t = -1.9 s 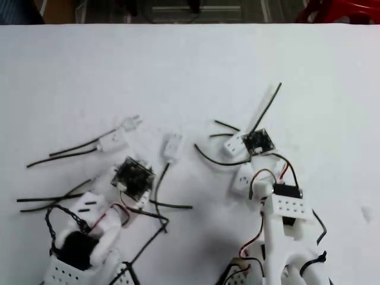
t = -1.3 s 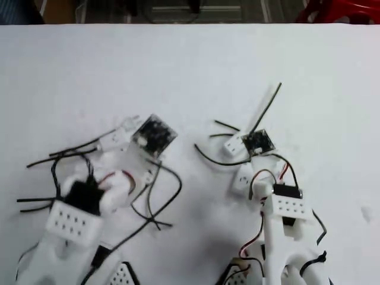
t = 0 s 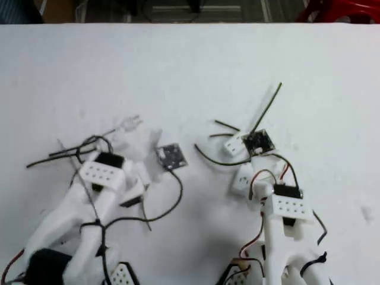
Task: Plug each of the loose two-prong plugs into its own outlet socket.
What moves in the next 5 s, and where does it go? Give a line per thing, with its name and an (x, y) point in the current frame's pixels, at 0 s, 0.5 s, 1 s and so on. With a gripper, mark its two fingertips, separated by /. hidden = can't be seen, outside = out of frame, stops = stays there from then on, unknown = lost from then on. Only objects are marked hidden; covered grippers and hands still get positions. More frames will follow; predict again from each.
left gripper: (134, 160)/(143, 166) (129, 165)/(138, 171) (124, 169)/(134, 175) (120, 171)/(130, 177) (118, 169)/(128, 175) (132, 172)/(141, 178) (132, 172)/(141, 178) (114, 164)/(124, 171) (96, 171)/(108, 175) (80, 168)/(92, 170) (78, 168)/(90, 169)
right gripper: (248, 170)/(258, 166) (248, 170)/(258, 166) (248, 170)/(258, 166) (248, 170)/(258, 166) (248, 170)/(258, 166) (248, 170)/(258, 166) (248, 170)/(258, 166) (248, 170)/(258, 166) (243, 165)/(254, 162) (221, 143)/(232, 138) (182, 138)/(192, 132)

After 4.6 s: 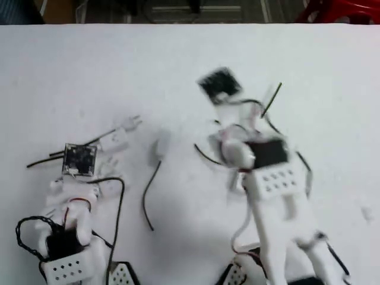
white outlet socket with black cord: (163, 144) (163, 144) (166, 146) (177, 149) (179, 150) (180, 150) (182, 152) stops
white two-prong plug with black cord: hidden hidden hidden hidden hidden (152, 148) (176, 142) hidden (173, 139) hidden hidden
left gripper: (78, 168)/(90, 169) (78, 168)/(90, 169) (78, 168)/(90, 169) (78, 168)/(90, 169) (100, 161)/(113, 163) (146, 147)/(158, 153) (171, 137)/(182, 145) (169, 138)/(180, 145) stops
right gripper: (218, 140)/(229, 135) (176, 138)/(187, 131) (154, 139)/(164, 132) (170, 148)/(179, 141) (212, 122)/(223, 116) (253, 116)/(266, 111) (226, 123)/(239, 115) (186, 143)/(198, 134) (178, 151)/(189, 141) (181, 152)/(193, 142) (175, 152)/(186, 142)

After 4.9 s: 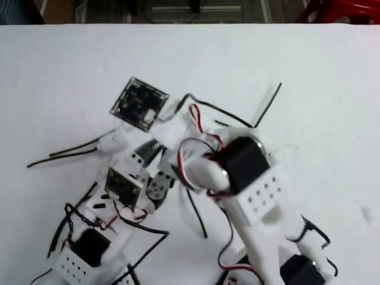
white two-prong plug with black cord: hidden (177, 134) (178, 133) (176, 134) (179, 132) (175, 125) (142, 118) hidden hidden hidden hidden
left gripper: (166, 137)/(178, 145) (173, 134)/(183, 140) (173, 133)/(182, 139) (172, 134)/(182, 142) (173, 134)/(182, 139) (166, 129)/(176, 135) (135, 118)/(146, 122) (130, 106)/(141, 111) (146, 103)/(155, 110) (165, 110)/(172, 118) (174, 121)/(181, 129)
right gripper: (173, 155)/(184, 145) (188, 132)/(199, 123) (190, 129)/(201, 120) (183, 133)/(194, 123) (193, 131)/(204, 122) (202, 125)/(214, 117) (232, 137)/(243, 130) (238, 156)/(249, 150) (251, 165)/(262, 162) (265, 169)/(277, 167) (270, 170)/(281, 169)

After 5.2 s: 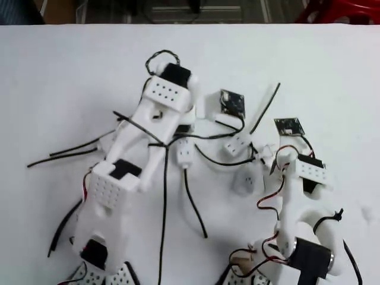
white outlet socket with black cord: (184, 153) (184, 153) (184, 153) (184, 153) (185, 154) (184, 154) (186, 156) (191, 161) (196, 166) (200, 172) (201, 173)
left gripper: (178, 125)/(184, 134) (178, 126)/(185, 134) (179, 127)/(185, 135) (180, 128)/(186, 136) (180, 128)/(187, 137) (179, 129)/(186, 137) (182, 132)/(188, 140) (189, 137)/(195, 145) (194, 142)/(200, 150) (199, 147)/(204, 155) (197, 144)/(203, 153)
right gripper: (270, 170)/(281, 169) (270, 170)/(281, 169) (271, 171)/(283, 170) (273, 172)/(284, 171) (275, 172)/(286, 172) (280, 173)/(291, 174) (283, 173)/(294, 175) stops

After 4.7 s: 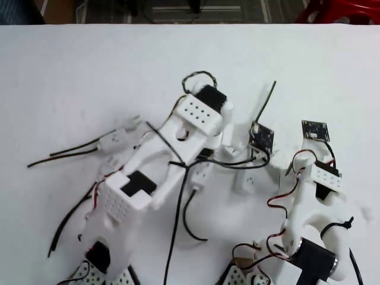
white two-prong plug with black cord: hidden hidden hidden hidden hidden (218, 123) (218, 129) (217, 135) (219, 133) (221, 124) (219, 125)
left gripper: (201, 149)/(206, 157) (194, 140)/(200, 149) (187, 131)/(195, 142) (190, 127)/(199, 136) (200, 125)/(209, 133) (210, 123)/(220, 130) (212, 126)/(221, 136) (213, 128)/(222, 142) (213, 128)/(222, 142) (211, 125)/(220, 133) (211, 124)/(220, 132)
right gripper: (283, 173)/(294, 175) (283, 173)/(294, 175) (283, 173)/(294, 175) (285, 160)/(296, 161) (287, 139)/(300, 138) (289, 117)/(303, 115) (263, 115)/(277, 112) (238, 114)/(250, 109) (232, 110)/(245, 104) (256, 100)/(269, 96) (240, 98)/(255, 95)

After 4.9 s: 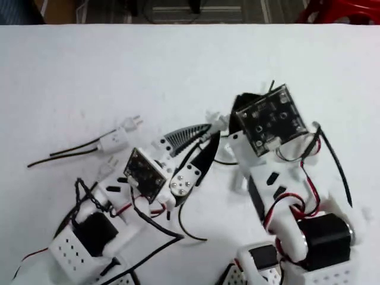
white outlet socket with black cord: hidden hidden (198, 171) (198, 171) (198, 171) (198, 171) (198, 171) (200, 172) (201, 173) (203, 174) (209, 178)
white two-prong plug with black cord: (218, 125) (220, 124) (201, 119) hidden hidden hidden hidden hidden hidden hidden hidden
left gripper: (211, 124)/(220, 132) (211, 124)/(220, 132) (193, 119)/(203, 126) (186, 130)/(195, 139) (186, 143)/(193, 151) (186, 154)/(193, 162) (189, 161)/(195, 169) (190, 163)/(196, 171) (190, 163)/(196, 171) (190, 163)/(197, 172) (197, 168)/(204, 176)
right gripper: (239, 96)/(254, 93) (243, 106)/(257, 102) (276, 120)/(289, 116) (288, 158)/(300, 155) (281, 175)/(294, 173) (274, 184)/(286, 182) stops

